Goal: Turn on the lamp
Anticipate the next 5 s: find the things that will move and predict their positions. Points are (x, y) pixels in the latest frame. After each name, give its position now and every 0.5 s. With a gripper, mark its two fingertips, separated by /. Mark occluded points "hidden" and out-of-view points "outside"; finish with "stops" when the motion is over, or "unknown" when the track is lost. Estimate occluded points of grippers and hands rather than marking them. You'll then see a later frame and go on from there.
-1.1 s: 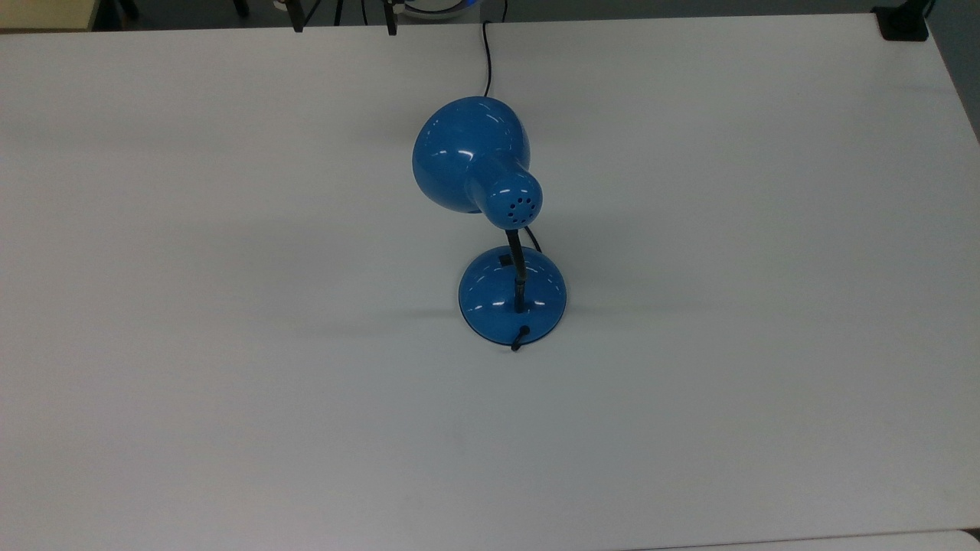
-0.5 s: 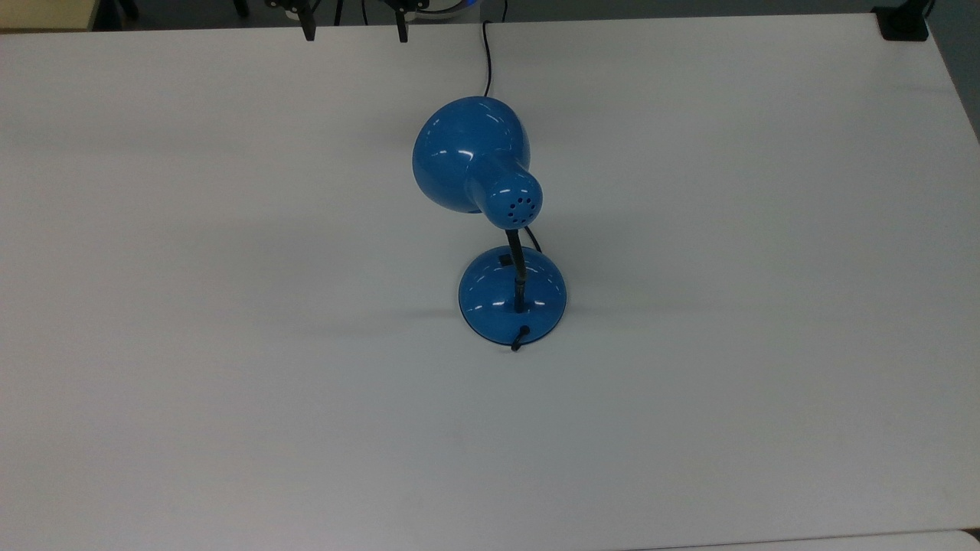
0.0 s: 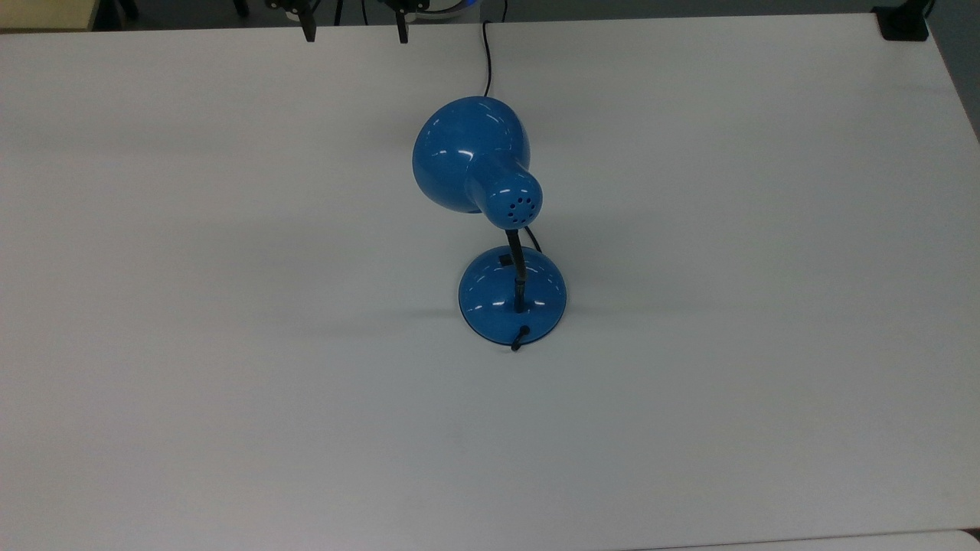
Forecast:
gripper: (317, 35)/(398, 37) (326, 37)/(401, 7) (383, 88)/(419, 76) (477, 191)/(477, 191) (514, 239)/(515, 239) (526, 262)/(526, 262) (523, 264)/(524, 264) (512, 265)/(513, 265) stops

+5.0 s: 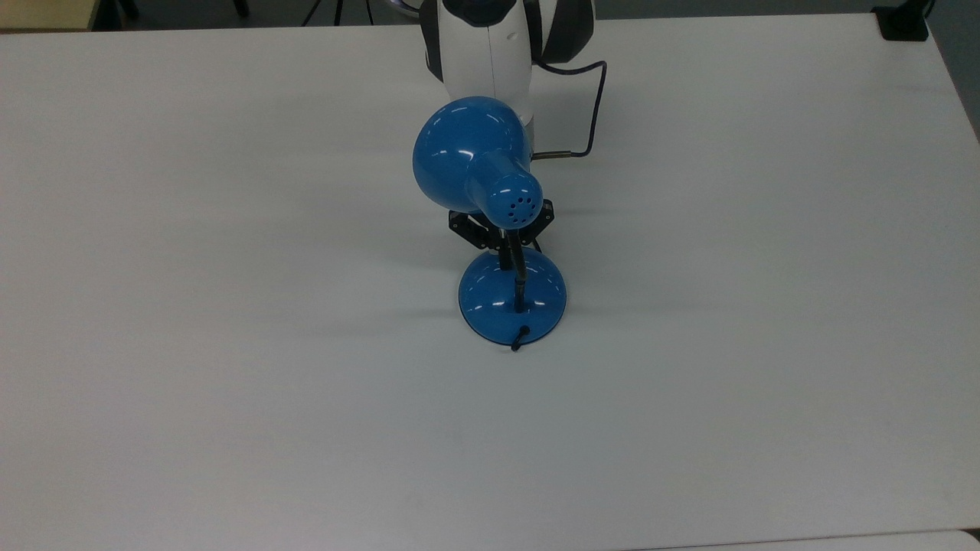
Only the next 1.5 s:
gripper: (511, 266)/(511, 266) (511, 267)/(511, 267) (478, 201)/(484, 201) (410, 94)/(471, 87)

